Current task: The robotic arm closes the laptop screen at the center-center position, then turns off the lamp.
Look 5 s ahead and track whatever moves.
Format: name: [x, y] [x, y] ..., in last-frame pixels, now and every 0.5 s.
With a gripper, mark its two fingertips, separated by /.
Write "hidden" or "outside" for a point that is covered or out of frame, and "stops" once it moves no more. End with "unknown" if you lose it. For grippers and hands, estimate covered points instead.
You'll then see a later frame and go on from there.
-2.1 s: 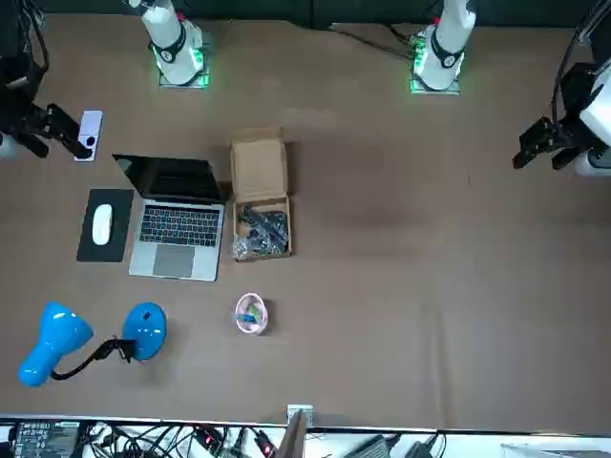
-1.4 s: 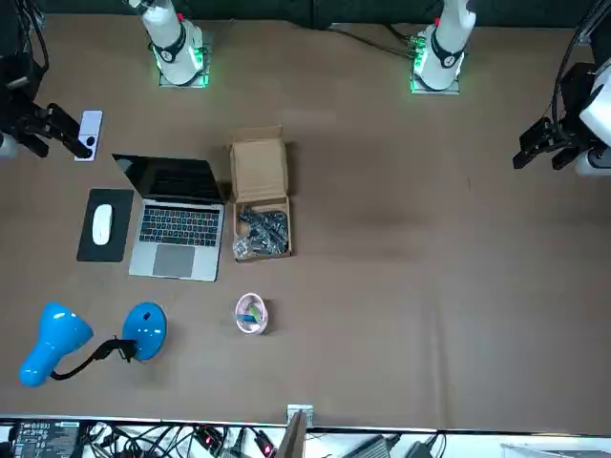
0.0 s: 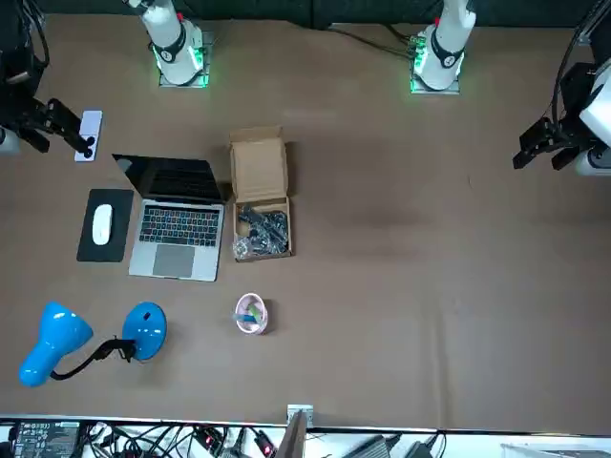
silver laptop: [175, 219] [175, 219] [175, 219] [175, 219] [175, 219] [175, 219] [175, 219] [175, 219] [175, 222] [175, 232] [176, 239]
left gripper: [46, 150]/[86, 152] [56, 119]/[94, 118] [94, 88]/[112, 87] [121, 86]/[130, 87] [134, 104]/[141, 105] [146, 122]/[153, 123] [156, 138]/[162, 139] [160, 149]/[165, 150] [160, 161]/[166, 162] [158, 183]/[164, 184] [157, 213]/[163, 214]

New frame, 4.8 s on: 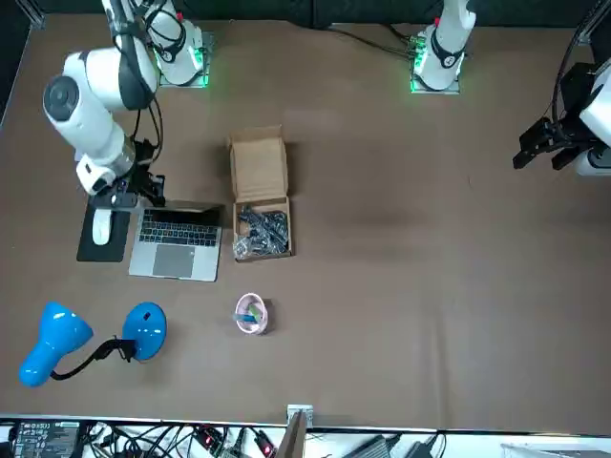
left gripper: [156, 204]/[162, 205] [158, 230]/[165, 231] [163, 245]/[169, 245] [164, 252]/[170, 253] [162, 255]/[168, 256] [158, 257]/[163, 258] [153, 261]/[159, 262] [149, 260]/[155, 261] [145, 262]/[151, 263] [149, 273]/[155, 275] [153, 285]/[158, 286]

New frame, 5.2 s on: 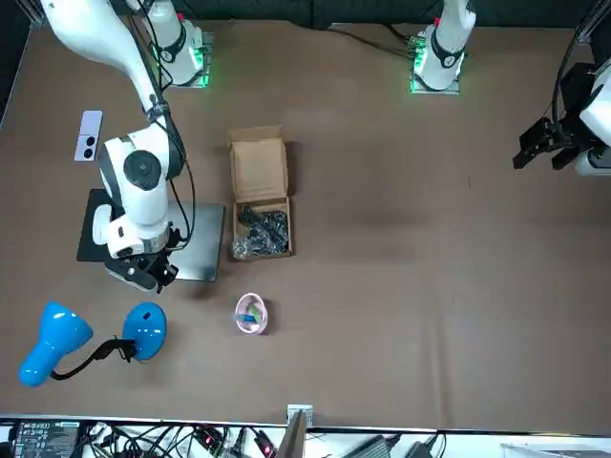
left gripper: [155, 290]/[159, 292] [151, 294]/[156, 297] [147, 299]/[153, 301] [144, 303]/[150, 306] [145, 304]/[151, 307] [146, 306]/[151, 308] [147, 307]/[152, 310] [148, 309]/[153, 312] [147, 312]/[153, 314] stops

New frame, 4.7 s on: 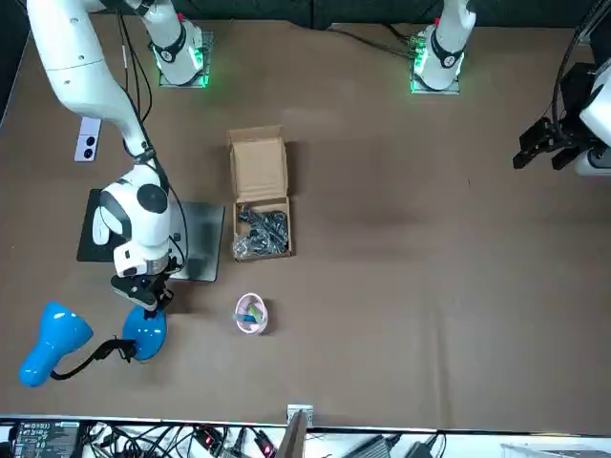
left gripper: [147, 316]/[153, 318] [147, 317]/[153, 319] [146, 317]/[152, 319] [145, 318]/[151, 320] [145, 319]/[151, 321] [145, 320]/[151, 322] [145, 323]/[151, 325] [145, 325]/[151, 327] [143, 328]/[149, 330] [138, 332]/[144, 335] [133, 336]/[140, 339]

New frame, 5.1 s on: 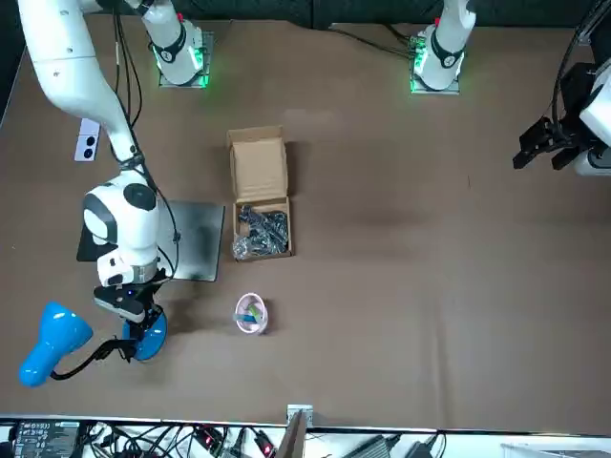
left gripper: [133, 337]/[139, 340] [129, 327]/[149, 336] [129, 311]/[159, 322] [139, 298]/[169, 307] [139, 292]/[170, 300] [139, 286]/[171, 294] [129, 246]/[163, 252] [119, 205]/[155, 211] [94, 167]/[134, 171] [51, 145]/[91, 147] [49, 138]/[90, 142]

